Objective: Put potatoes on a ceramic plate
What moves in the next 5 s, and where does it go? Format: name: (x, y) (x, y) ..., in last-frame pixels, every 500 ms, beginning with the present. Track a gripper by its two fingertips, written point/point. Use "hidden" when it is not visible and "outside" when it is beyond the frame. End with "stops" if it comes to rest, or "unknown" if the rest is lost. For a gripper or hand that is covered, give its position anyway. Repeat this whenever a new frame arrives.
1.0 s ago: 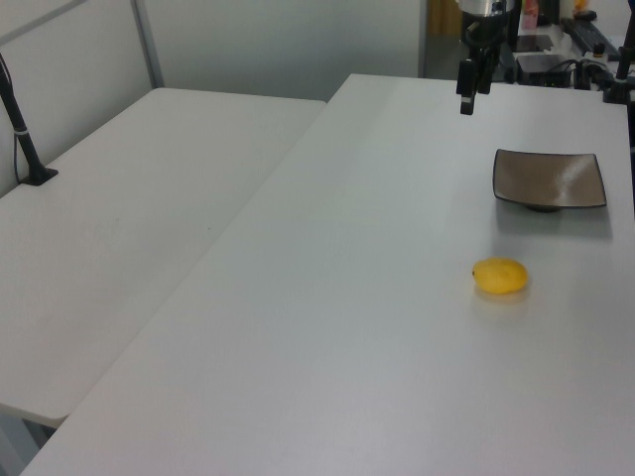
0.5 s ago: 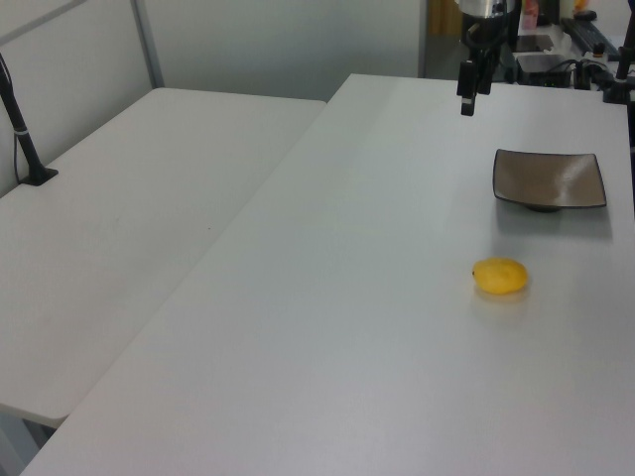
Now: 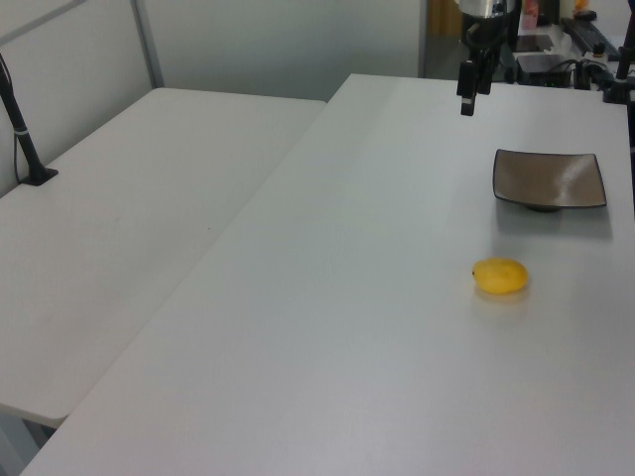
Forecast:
yellow potato: (500, 276) (500, 276) (500, 276) (500, 276) (500, 276) (500, 276) (500, 276) (500, 274) (500, 272) (502, 250) (499, 222)
gripper: (484, 96)/(468, 115) (474, 124)/(452, 143) (476, 159)/(454, 180) (487, 192)/(477, 219) (499, 217)/(500, 245) (503, 229)/(509, 258) (494, 248)/(501, 277) (495, 261)/(501, 283) (495, 262)/(500, 282) (498, 241)/(503, 262) (496, 212)/(499, 232)

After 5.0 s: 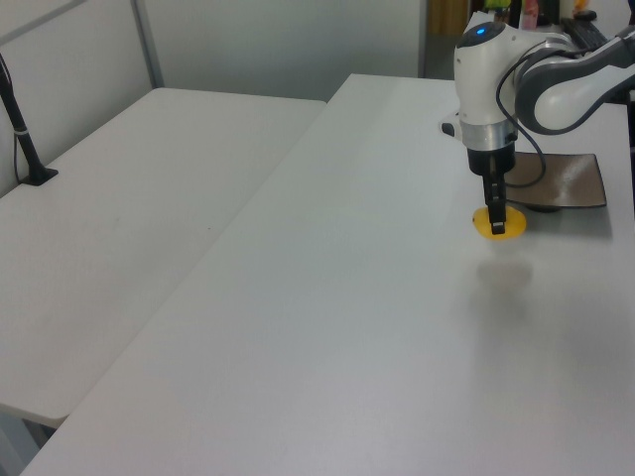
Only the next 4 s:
yellow potato: (499, 222) (499, 184) (520, 171) (551, 171) (544, 176) stops
gripper: (496, 212)/(499, 232) (498, 174)/(496, 193) (514, 159)/(512, 181) (514, 151)/(512, 180) (507, 139)/(502, 168) (492, 117)/(477, 139) (493, 86)/(476, 102) (489, 88)/(475, 104) (489, 89)/(475, 108)

